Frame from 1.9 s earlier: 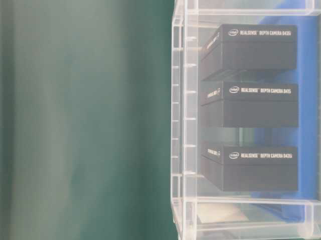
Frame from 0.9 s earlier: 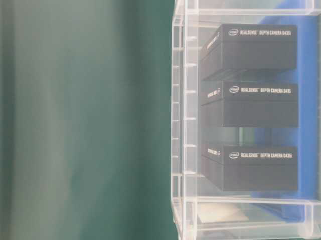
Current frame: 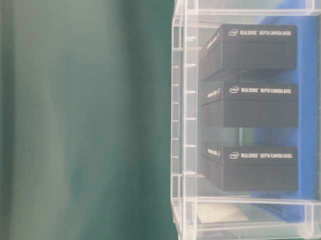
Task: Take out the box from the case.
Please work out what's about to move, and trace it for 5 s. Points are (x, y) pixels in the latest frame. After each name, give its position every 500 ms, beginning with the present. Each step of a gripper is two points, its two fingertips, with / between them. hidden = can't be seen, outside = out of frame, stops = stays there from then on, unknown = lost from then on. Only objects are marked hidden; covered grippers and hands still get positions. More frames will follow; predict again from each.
right gripper: outside outside outside outside outside outside outside outside outside (148, 4)/(148, 12) (155, 28)/(152, 73)

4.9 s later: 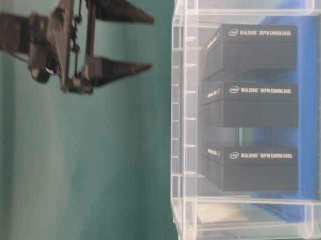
right gripper: (153, 20)/(151, 65) (160, 63)/(157, 108) (164, 86)/(161, 132) (166, 85)/(162, 131) (167, 85)/(164, 131) (173, 86)/(171, 131) (180, 86)/(179, 131) (192, 84)/(191, 130) (204, 84)/(204, 129) (218, 86)/(218, 131) (231, 85)/(231, 130)

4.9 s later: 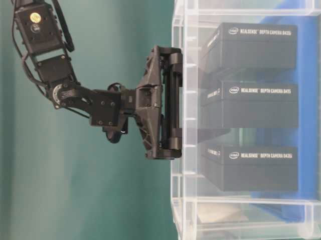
black RealSense D415 box: (250, 104) (250, 104) (247, 103) (228, 103) (178, 106) (138, 101) (121, 99) (120, 98) (120, 96) (116, 89) (105, 79)
right gripper: (230, 85)/(230, 130) (235, 86)/(235, 128) (231, 86)/(231, 126) (212, 85)/(211, 126) (163, 85)/(161, 127) (121, 80)/(122, 122) (104, 77)/(105, 121) (102, 77)/(105, 120) (102, 75)/(105, 119) (93, 67)/(96, 117) (72, 52)/(75, 118)

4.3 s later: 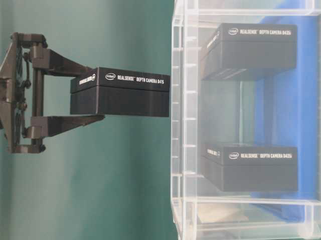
black RealSense D415 box: (120, 93) (109, 83) (98, 74) (89, 67) (88, 67) (103, 60) (168, 59) (296, 63) (319, 70) stops
right gripper: (102, 73)/(104, 117) (81, 58)/(83, 117) (59, 43)/(63, 118) (41, 31)/(45, 120) (37, 30)/(40, 127) (51, 24)/(54, 121) (110, 25)/(116, 123) (235, 36)/(246, 128) (320, 24)/(320, 119) (320, 25)/(320, 120) (320, 23)/(320, 117)

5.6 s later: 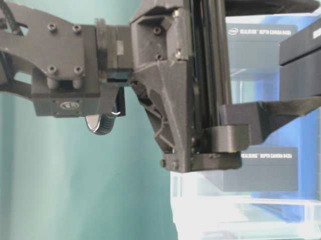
right gripper: (319, 5)/(320, 99) (287, 20)/(287, 112) (204, 24)/(200, 115) (150, 15)/(147, 87) (147, 6)/(143, 33) outside outside outside outside outside outside

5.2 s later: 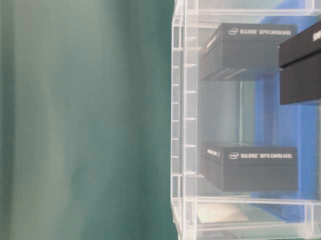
left gripper: outside outside (118, 215)/(129, 228) (123, 149)/(133, 196) (125, 142)/(135, 189) (125, 143)/(135, 190) (126, 143)/(135, 190) (137, 144)/(146, 191) (175, 145)/(181, 192) (196, 143)/(200, 189) (216, 140)/(220, 187)

